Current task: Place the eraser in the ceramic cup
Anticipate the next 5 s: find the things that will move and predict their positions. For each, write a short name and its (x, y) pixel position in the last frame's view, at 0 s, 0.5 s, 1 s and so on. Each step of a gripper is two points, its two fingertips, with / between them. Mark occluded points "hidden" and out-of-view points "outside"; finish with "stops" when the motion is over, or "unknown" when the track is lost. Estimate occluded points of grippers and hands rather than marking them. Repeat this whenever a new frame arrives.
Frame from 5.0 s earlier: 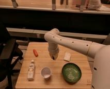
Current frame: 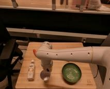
robot's right gripper: (49, 71)/(48, 71) (49, 71)/(48, 71) (48, 72)/(48, 72) (48, 72)/(47, 72) (48, 72)/(47, 73) (48, 73)/(47, 73) (48, 73)/(47, 73) (48, 73)/(47, 73) stops

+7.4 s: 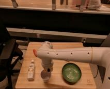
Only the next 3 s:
robot's right gripper: (50, 71)/(49, 72) (50, 72)/(49, 72) (50, 72)/(49, 72) (47, 73)/(46, 74) (46, 78)/(43, 79) (52, 80)/(40, 86) (54, 79)/(39, 85)

